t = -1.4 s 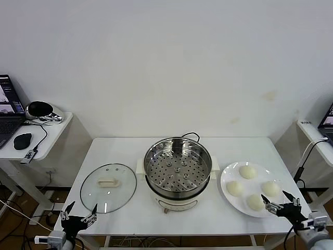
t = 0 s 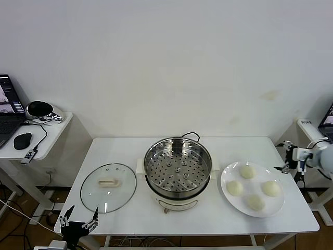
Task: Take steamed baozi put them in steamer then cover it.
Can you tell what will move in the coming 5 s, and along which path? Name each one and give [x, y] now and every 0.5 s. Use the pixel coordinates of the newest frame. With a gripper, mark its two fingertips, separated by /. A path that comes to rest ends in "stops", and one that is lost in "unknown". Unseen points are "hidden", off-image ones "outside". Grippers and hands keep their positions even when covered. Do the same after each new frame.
white steamed baozi: [248, 171] [248, 171] [248, 171] [248, 170] [248, 168] [248, 166] [228, 152] [192, 133] [176, 142] [175, 148] [177, 153]
robot's left gripper: [75, 204]/[98, 206] [73, 205]/[97, 206] [74, 207]/[98, 209] [75, 209]/[99, 210] [76, 209]/[99, 210] [77, 208]/[100, 210] [74, 205]/[97, 207] [68, 206]/[93, 208] [67, 207]/[92, 208] [68, 207]/[93, 208] [70, 205]/[94, 206]
robot's right gripper: [267, 150]/[266, 169] [251, 153]/[253, 171] [245, 158]/[248, 174] [245, 161]/[248, 177] [246, 165]/[248, 173] [248, 160]/[249, 166] [224, 134]/[225, 140] [182, 132]/[186, 137] [173, 144]/[179, 146] [173, 150]/[179, 152] [170, 153]/[182, 156]

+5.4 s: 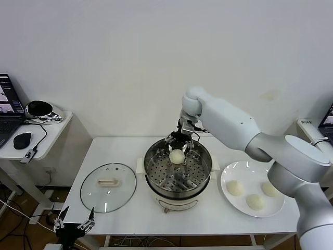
white steamed baozi: [235, 188] [235, 188] [235, 188] [235, 188] [235, 188] [235, 188] [235, 188] [235, 187] [235, 178] [222, 157] [190, 150]
robot's left gripper: [70, 204]/[95, 205] [75, 202]/[99, 204] [78, 201]/[102, 204] [81, 203]/[104, 206] [80, 205]/[103, 207] [81, 207]/[104, 209] [81, 207]/[104, 210] [82, 207]/[104, 209] [83, 205]/[105, 208] [78, 202]/[101, 205] [74, 199]/[98, 201]
robot's right gripper: [167, 147]/[185, 153] [188, 133]/[203, 147] [231, 142]/[238, 161] [240, 163]/[245, 182] [237, 172]/[241, 190] [234, 177]/[238, 195] [233, 179]/[236, 196] [234, 181]/[236, 193] [236, 170]/[238, 182] [215, 145]/[217, 158] [179, 144]/[182, 157]

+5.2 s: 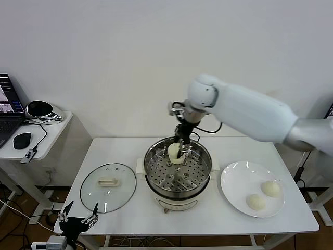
white steamed baozi: [175, 151] [160, 165] [160, 169] stops
white steamed baozi: [255, 202] [255, 202] [255, 202] [255, 202] [255, 202] [255, 202] [255, 202] [255, 202] [256, 200] [257, 194] [238, 179]
robot's left gripper: [75, 199]/[99, 201] [75, 198]/[99, 200] [77, 199]/[101, 201] [79, 198]/[103, 201] [84, 201]/[107, 203] [83, 204]/[106, 208] [83, 207]/[106, 210] [84, 209]/[107, 212] [85, 209]/[108, 212] [88, 207]/[111, 211] [86, 202]/[109, 205]
robot's right gripper: [169, 149]/[172, 162] [157, 162]/[160, 174] [156, 162]/[160, 179] [173, 147]/[178, 165] [222, 148]/[229, 167] [247, 172]/[254, 191] [252, 188]/[259, 206] [252, 192]/[259, 210] [253, 195]/[259, 211] [256, 193]/[260, 203] [238, 157]/[241, 168]

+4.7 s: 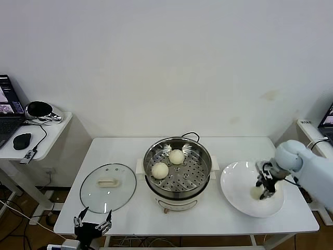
white steamed baozi: [258, 192] [225, 171] [192, 149] [183, 155] [180, 168] [178, 180] stops
robot's left gripper: [89, 205]/[112, 208] [84, 201]/[108, 204] [79, 199]/[103, 200] [76, 198]/[101, 200] [77, 199]/[101, 200] [78, 199]/[102, 200] [78, 198]/[102, 199] [82, 198]/[106, 200] [87, 196]/[111, 199] [90, 201]/[113, 203] [88, 203]/[111, 206]
robot's right gripper: [254, 182]/[258, 193] [220, 144]/[225, 154] [182, 142]/[191, 150] [170, 159]/[182, 162] [170, 174]/[182, 173] [172, 183]/[184, 182] [168, 183]/[184, 181] [175, 160]/[196, 164] [229, 144]/[243, 161] [258, 164]/[265, 183] [268, 174]/[273, 193]

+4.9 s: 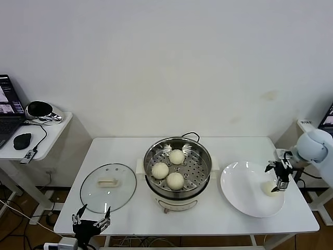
white steamed baozi: [271, 189] [271, 189] [271, 189] [271, 188] [271, 185] [266, 171] [240, 153] [212, 151] [196, 158] [193, 164] [195, 167]
robot's left gripper: [88, 202]/[111, 205] [88, 204]/[112, 207] [89, 206]/[112, 208] [89, 207]/[112, 209] [89, 206]/[112, 209] [88, 201]/[111, 204] [85, 195]/[109, 198] stops
robot's right gripper: [267, 173]/[272, 192] [271, 176]/[276, 194] [268, 179]/[273, 196] [265, 180]/[270, 196] [268, 182]/[270, 192] [264, 165]/[267, 175] [232, 146]/[234, 156] [201, 148]/[204, 159] [190, 155]/[193, 166] [190, 162]/[193, 173] [191, 157]/[196, 175]

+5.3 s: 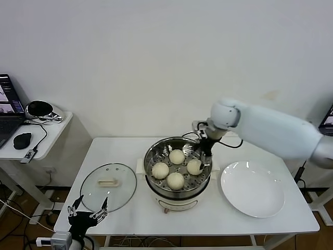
robot's left gripper: [84, 193]/[108, 195] [87, 190]/[111, 192] [88, 187]/[111, 187] [84, 183]/[108, 183] [80, 179]/[104, 181] [68, 170]/[90, 179] [86, 169]/[96, 182] [94, 171]/[100, 184] [97, 170]/[103, 183] [100, 167]/[106, 181] [101, 165]/[107, 177]
robot's right gripper: [196, 150]/[200, 168] [215, 124]/[214, 145] [243, 103]/[228, 119] [290, 128]/[268, 131] [288, 172]/[267, 170] [283, 182]/[263, 180] [279, 187]/[259, 184] [279, 189]/[258, 186] stops

